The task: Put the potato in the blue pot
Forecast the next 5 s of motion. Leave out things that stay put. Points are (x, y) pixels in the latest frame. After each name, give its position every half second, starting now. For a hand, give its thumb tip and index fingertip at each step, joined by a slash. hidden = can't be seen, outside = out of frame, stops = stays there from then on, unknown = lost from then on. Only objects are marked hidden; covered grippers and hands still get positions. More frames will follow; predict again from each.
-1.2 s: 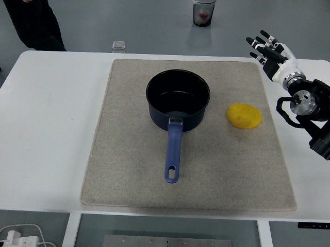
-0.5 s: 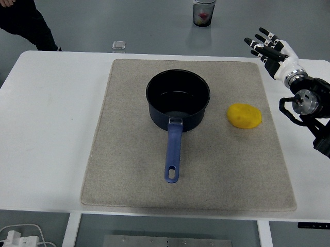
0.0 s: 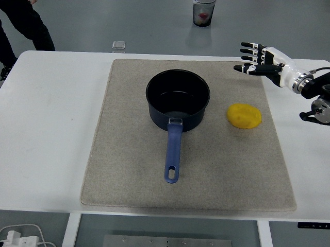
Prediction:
yellow potato: (244, 116) (244, 116) (244, 116) (244, 116) (244, 116) (244, 116) (244, 117) (243, 119) (242, 118) (241, 117) (241, 101)
black and white robot hand: (235, 67)/(241, 44) (252, 91)/(248, 62) (256, 105)/(250, 73) (250, 115)/(244, 83) (243, 120)/(238, 89) (239, 123)/(233, 92) (237, 123)/(232, 102) (234, 122)/(231, 107) (233, 121)/(231, 108) (232, 120)/(230, 108) (231, 104)/(230, 92)

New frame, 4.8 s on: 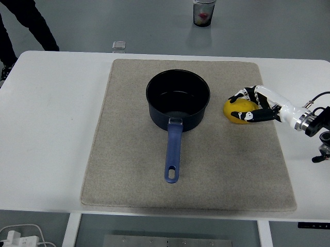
yellow potato: (241, 111) (240, 90) (234, 73) (208, 70) (190, 72) (180, 75) (177, 77) (164, 98) (181, 106) (185, 107) (185, 107)
black and white robot hand: (232, 114)/(230, 102) (231, 93)/(230, 81) (224, 77)/(223, 64) (199, 74)/(197, 62) (181, 75)/(179, 63) (170, 78)/(169, 66) (167, 81)/(166, 69) (167, 81)/(163, 51) (167, 83)/(165, 43) (171, 79)/(172, 40) (200, 55)/(208, 29)

